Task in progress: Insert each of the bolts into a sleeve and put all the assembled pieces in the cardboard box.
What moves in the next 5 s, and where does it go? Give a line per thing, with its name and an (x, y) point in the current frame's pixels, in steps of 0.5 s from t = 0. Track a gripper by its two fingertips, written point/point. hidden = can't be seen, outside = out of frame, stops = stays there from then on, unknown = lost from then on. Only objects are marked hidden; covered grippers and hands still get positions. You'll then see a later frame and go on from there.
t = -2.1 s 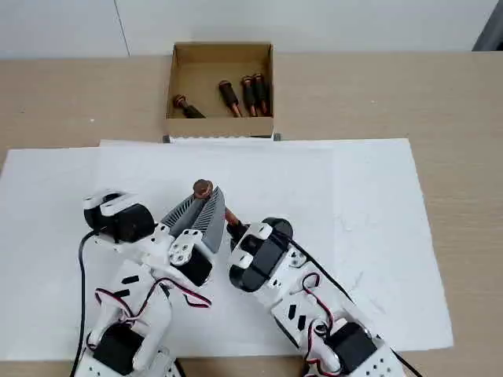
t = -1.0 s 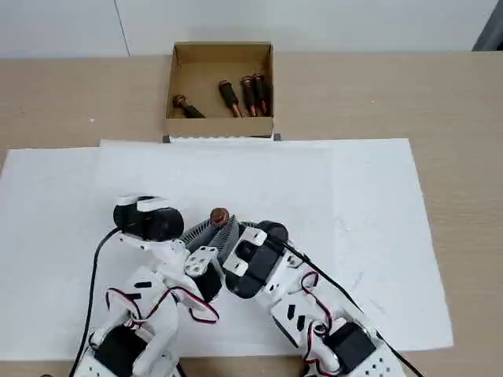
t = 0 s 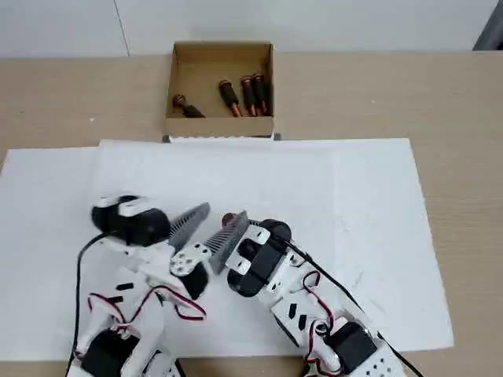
copper bolt: (241, 234) (270, 226) (299, 218) hidden (254, 94) hidden hidden hidden (211, 102) (202, 106) (202, 106)
black sleeve: hidden hidden hidden (292, 190) (270, 133) hidden hidden hidden (211, 102) (202, 106) (202, 106)
copper bolt with black sleeve: (230, 97) (230, 97) (230, 97) (230, 97) (230, 97) (230, 97) (232, 100) (235, 103) (238, 104) stops
left gripper: (207, 203)/(244, 211) (185, 210)/(210, 213) (163, 217)/(176, 215) stops
right gripper: (234, 236)/(248, 221) (262, 229)/(277, 218) (289, 221)/(307, 214) (286, 205)/(304, 198) (262, 137)/(278, 130) (238, 91)/(252, 84) (224, 90)/(237, 82) (219, 96)/(236, 85) (226, 95)/(249, 81) (273, 91)/(297, 82) (334, 126)/(361, 123)

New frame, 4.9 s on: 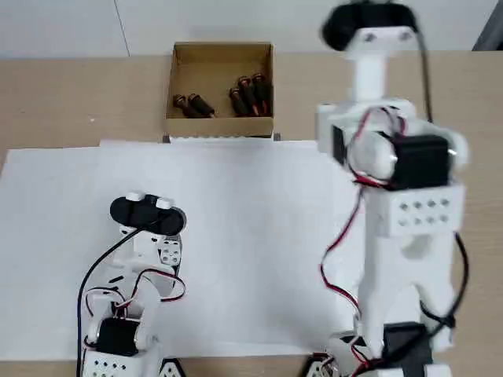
right gripper: (332, 118)/(359, 115) (341, 158)/(368, 156) (337, 207)/(361, 206) (334, 221)/(356, 219) (332, 226)/(354, 224) (330, 230)/(351, 228) stops

